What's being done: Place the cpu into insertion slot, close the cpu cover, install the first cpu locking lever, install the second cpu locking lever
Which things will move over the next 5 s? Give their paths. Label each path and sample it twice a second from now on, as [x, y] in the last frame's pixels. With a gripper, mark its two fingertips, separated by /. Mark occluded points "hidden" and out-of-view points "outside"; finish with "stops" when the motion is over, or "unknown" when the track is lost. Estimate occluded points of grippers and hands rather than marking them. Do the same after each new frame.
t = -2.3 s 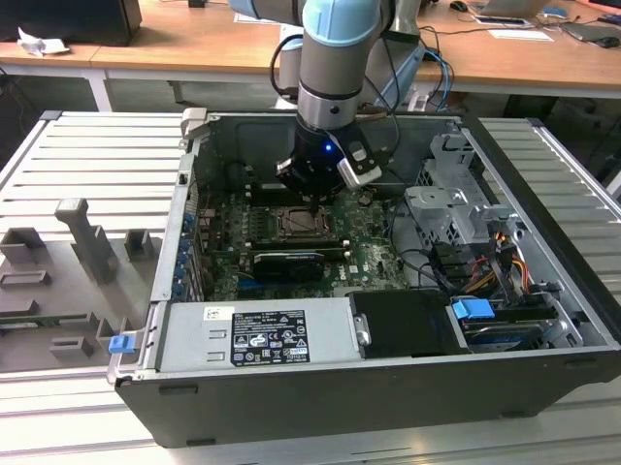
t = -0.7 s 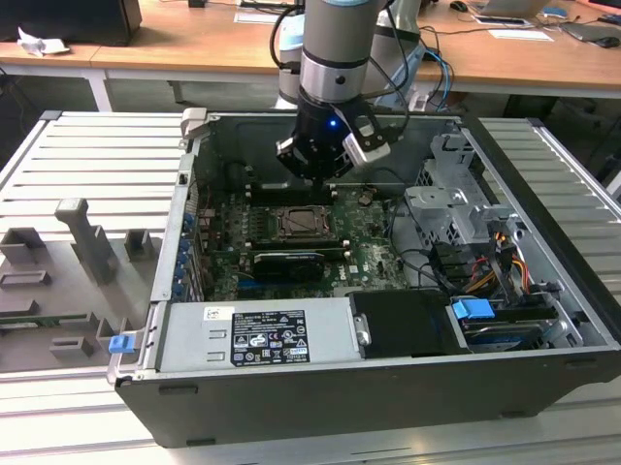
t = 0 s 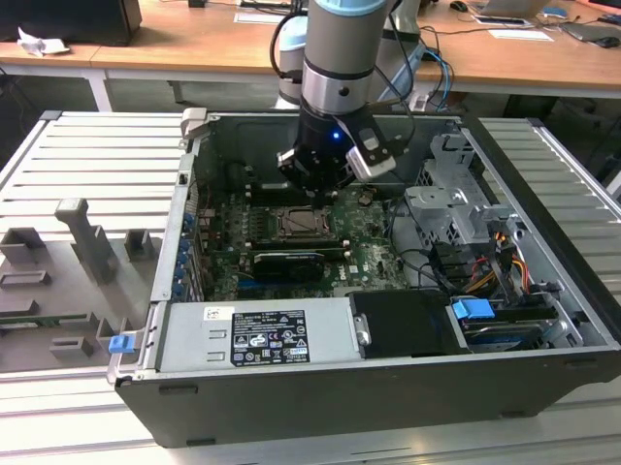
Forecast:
second metal cpu locking lever: [302, 226] [302, 226] [302, 227] [301, 229] [301, 231] [301, 233] [300, 235] stops
gripper: [319, 210]/[318, 210] [319, 216]/[319, 216] [319, 224]/[318, 224] [311, 227]/[311, 228] [307, 230]/[306, 231] [293, 234]/[293, 234] [290, 237]/[290, 237] [281, 240]/[281, 240] stops

